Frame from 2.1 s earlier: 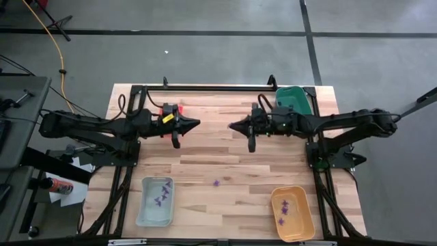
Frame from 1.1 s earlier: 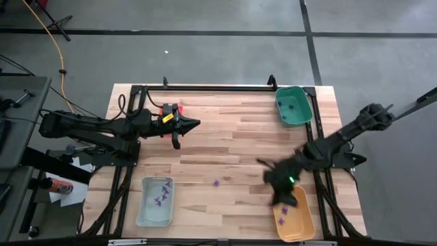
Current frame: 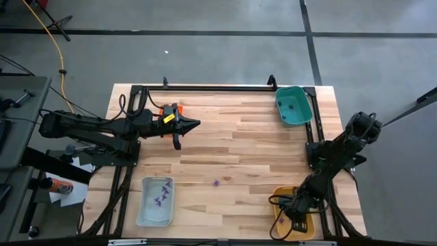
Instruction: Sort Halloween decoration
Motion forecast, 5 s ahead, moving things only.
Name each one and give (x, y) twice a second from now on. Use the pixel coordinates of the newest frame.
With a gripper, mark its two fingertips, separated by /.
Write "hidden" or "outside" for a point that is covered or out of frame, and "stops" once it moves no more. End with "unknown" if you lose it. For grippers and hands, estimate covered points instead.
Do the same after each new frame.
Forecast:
purple toy spider: (216, 183) (216, 183) (216, 183) hidden hidden hidden hidden (225, 135) (222, 125) (221, 121) (241, 174)
robot's left gripper: (200, 122)/(200, 122) (200, 122)/(200, 122) (197, 120)/(197, 120) (195, 120)/(195, 120) (195, 120)/(195, 120) (195, 119)/(195, 119) (195, 113)/(195, 113) (195, 113)/(195, 113) (199, 120)/(199, 120) stops
robot's right gripper: (295, 222)/(295, 216) (265, 207)/(264, 199) (230, 181)/(227, 173) (216, 185)/(212, 179) (219, 186)/(215, 181) (220, 183)/(220, 182) (238, 170)/(238, 170) (237, 154)/(237, 154) (222, 120)/(222, 120) (222, 119)/(222, 119) (238, 171)/(238, 171)

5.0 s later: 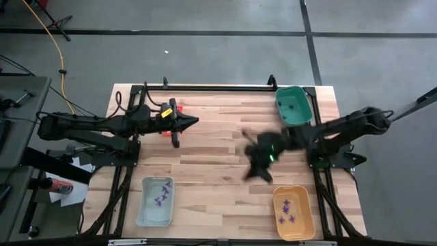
purple toy spider: (244, 180) hidden hidden hidden (287, 216) stops
robot's left gripper: (199, 119)/(199, 119) (198, 116)/(198, 116) (198, 113)/(198, 113) (196, 111)/(196, 111) (186, 120)/(186, 120) (173, 126)/(173, 126) (168, 129)/(168, 129) (173, 130)/(173, 130) (175, 133)/(175, 133) stops
robot's right gripper: (242, 177)/(242, 177) (286, 228)/(286, 228) (293, 219)/(294, 212) (275, 199)/(275, 198) (232, 142)/(232, 142) (228, 126)/(228, 126) (241, 134)/(241, 134) (259, 139)/(259, 139) (273, 135)/(273, 135) (274, 139)/(274, 139) (272, 141)/(272, 141)

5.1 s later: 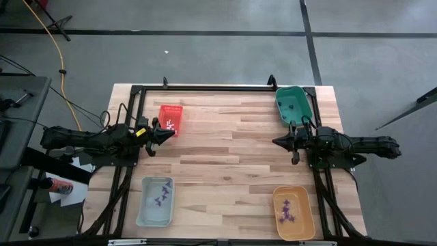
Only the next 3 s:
robot's left gripper: (175, 133)/(175, 133) (170, 130)/(170, 130) (167, 133)/(167, 133) (172, 143)/(172, 143) stops

